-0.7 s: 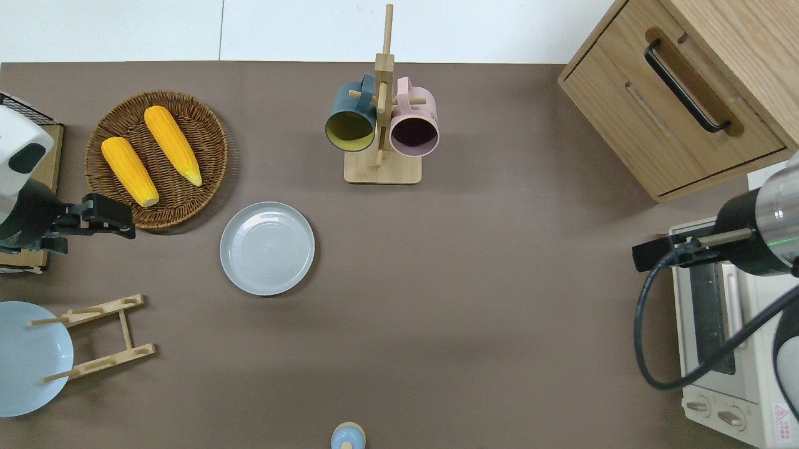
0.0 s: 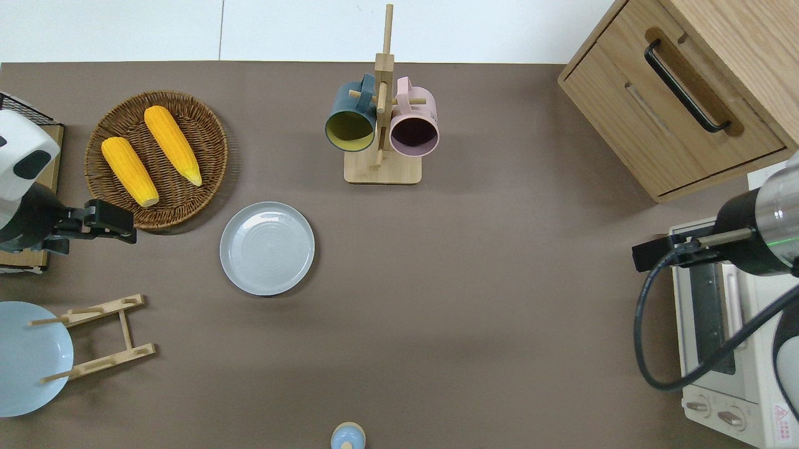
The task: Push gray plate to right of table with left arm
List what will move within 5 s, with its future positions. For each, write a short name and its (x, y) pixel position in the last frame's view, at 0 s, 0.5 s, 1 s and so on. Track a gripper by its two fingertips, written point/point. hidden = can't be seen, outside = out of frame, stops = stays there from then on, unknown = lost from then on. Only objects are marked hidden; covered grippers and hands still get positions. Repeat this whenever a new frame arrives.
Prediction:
left gripper: (134, 220)/(136, 237) (158, 223)/(160, 239) (182, 226)/(184, 241) (211, 231)/(212, 244) (227, 235)/(227, 245) (229, 235)/(230, 245) (232, 236)/(233, 245) stops

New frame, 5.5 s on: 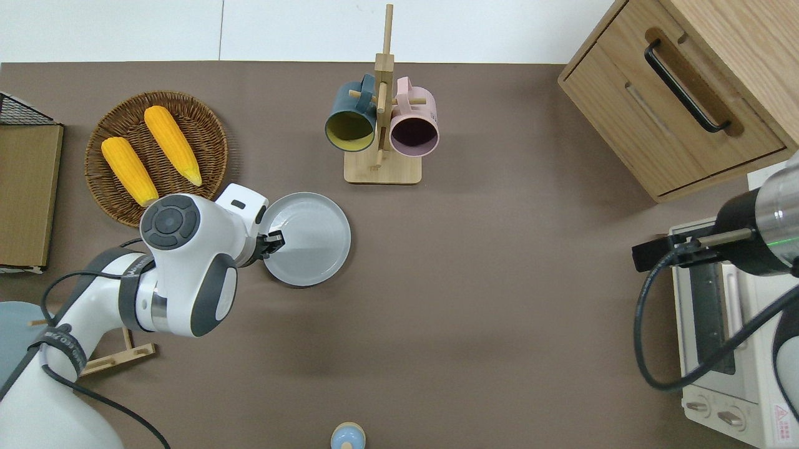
gray plate: (303, 238) (347, 250) (392, 266) (432, 287) (458, 300) (464, 301) stops
left gripper: (281, 233)/(283, 242) (329, 246)/(332, 255) (377, 262)/(381, 271) (420, 284)/(425, 293) (449, 297)/(455, 305) (462, 299)/(468, 306) (461, 296)/(467, 304) (424, 278)/(429, 288) (311, 246)/(313, 263) (174, 235)/(173, 254) (131, 239)/(131, 258)

